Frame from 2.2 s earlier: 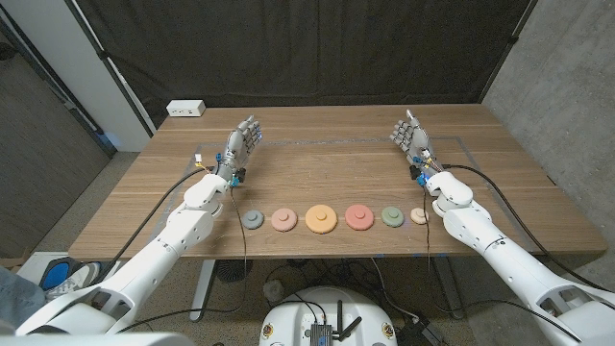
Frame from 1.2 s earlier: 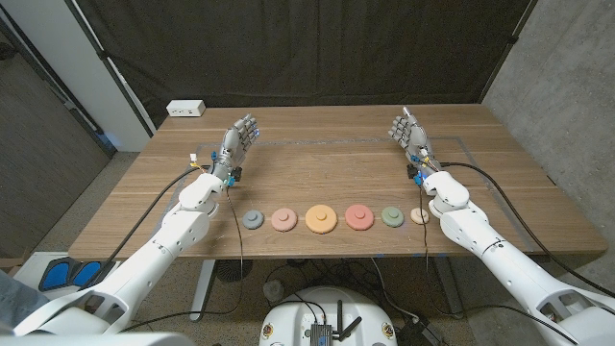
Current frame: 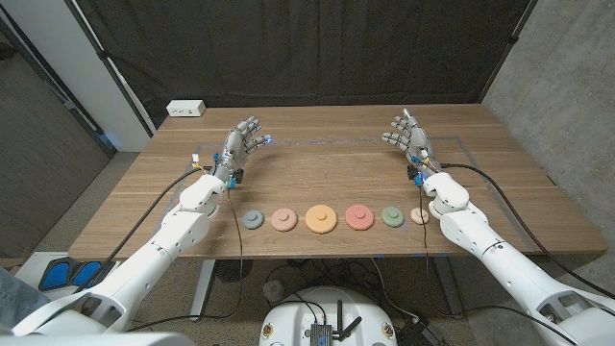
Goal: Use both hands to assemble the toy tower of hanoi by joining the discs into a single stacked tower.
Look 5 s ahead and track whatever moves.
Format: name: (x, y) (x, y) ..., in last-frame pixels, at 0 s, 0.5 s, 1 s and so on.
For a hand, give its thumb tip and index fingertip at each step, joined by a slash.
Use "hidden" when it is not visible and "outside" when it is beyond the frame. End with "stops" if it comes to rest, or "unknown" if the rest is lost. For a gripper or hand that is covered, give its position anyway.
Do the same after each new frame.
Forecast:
left robot hand: (253, 117)/(258, 121) (254, 117)/(258, 122) (254, 118)/(258, 123) (255, 120)/(259, 124) (257, 121)/(259, 125) (259, 124)/(260, 126) (264, 128)/(260, 125) (269, 131)/(260, 123) stops
right robot hand: (405, 110)/(396, 118) (405, 110)/(396, 118) (403, 111)/(396, 118) (402, 111)/(396, 118) (401, 112)/(395, 117) (399, 116)/(398, 118) (393, 122)/(398, 119) (389, 125)/(399, 118) (386, 127)/(399, 117) (384, 128)/(397, 116) (381, 130)/(395, 115)

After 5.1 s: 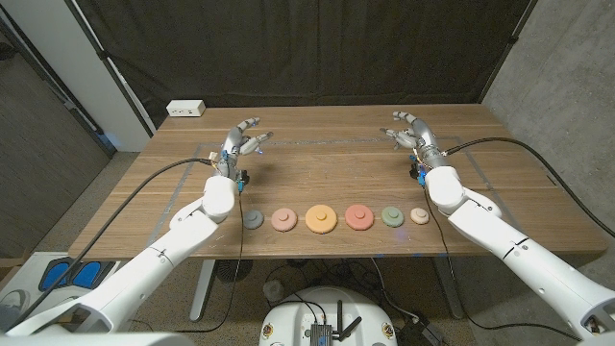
left robot hand: (273, 134)/(259, 120) (277, 134)/(263, 118) (278, 136)/(265, 118) (277, 139)/(264, 120) (275, 141)/(263, 121) (274, 144)/(264, 126) (273, 148)/(265, 130) (271, 152)/(264, 134) stops
right robot hand: (381, 130)/(394, 114) (382, 131)/(394, 114) (381, 134)/(393, 114) (378, 137)/(388, 115) (378, 142)/(385, 120) (379, 146)/(387, 125) (379, 149)/(386, 129) (378, 152)/(384, 134) (379, 156)/(385, 137) (381, 161)/(386, 141) (382, 164)/(386, 145)

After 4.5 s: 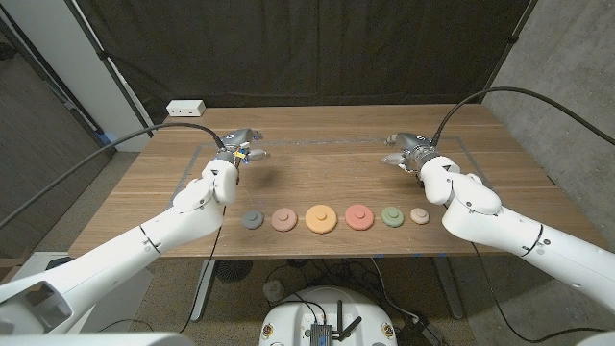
right robot hand: (381, 161)/(386, 141) (382, 164)/(386, 145) (384, 172)/(388, 151) (385, 180)/(389, 157) (386, 187)/(390, 163) (390, 195)/(393, 170) (391, 202)/(394, 176) (388, 208)/(392, 181) (384, 212)/(388, 184) (378, 213)/(380, 185) (370, 212)/(371, 184)

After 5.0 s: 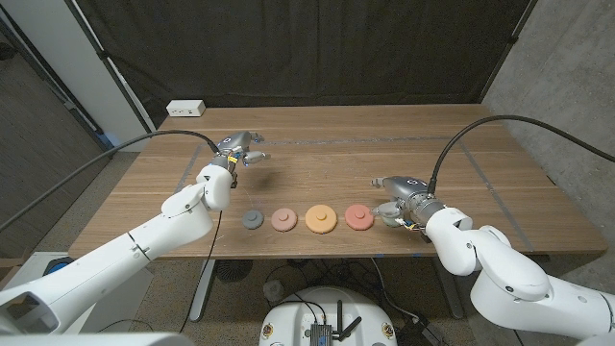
right robot hand: (370, 212)/(371, 184) (361, 214)/(360, 184) (354, 217)/(350, 185) (353, 219)/(348, 187) (353, 222)/(347, 188) (353, 223)/(347, 189) (353, 225)/(346, 190) (353, 227)/(346, 190) (354, 229)/(349, 192) (356, 231)/(351, 195) (358, 232)/(354, 197)

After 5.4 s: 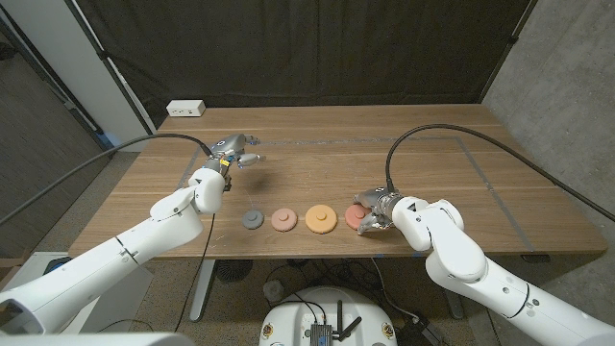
red disc: (359, 217) (359, 217) (359, 216) (359, 216) (359, 217) (358, 216) (358, 214) (357, 210) (356, 206) (354, 203) (352, 202)
right robot hand: (358, 234)/(354, 199) (358, 234)/(354, 200) (359, 233)/(355, 199) (361, 232)/(354, 199) (360, 232)/(354, 200) (359, 231)/(353, 198) (359, 228)/(352, 195) (359, 225)/(351, 192) (358, 221)/(350, 188) (357, 218)/(348, 184) (355, 217)/(346, 184)

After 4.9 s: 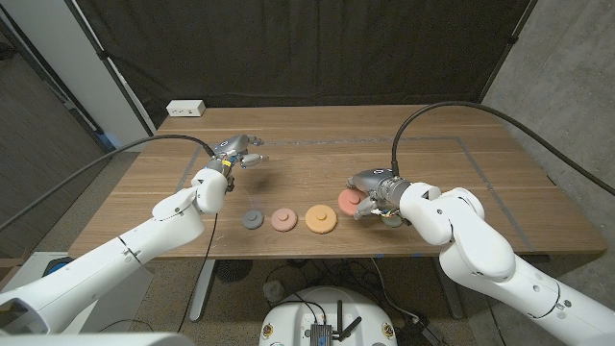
red disc: (353, 202) (347, 202) (338, 202) (328, 203) (322, 204) (320, 207) (319, 209) stops
right robot hand: (356, 217)/(347, 184) (350, 218)/(340, 184) (342, 218)/(330, 184) (334, 218)/(321, 185) (327, 219)/(314, 187) (325, 221)/(311, 189) (324, 223)/(310, 192) stops

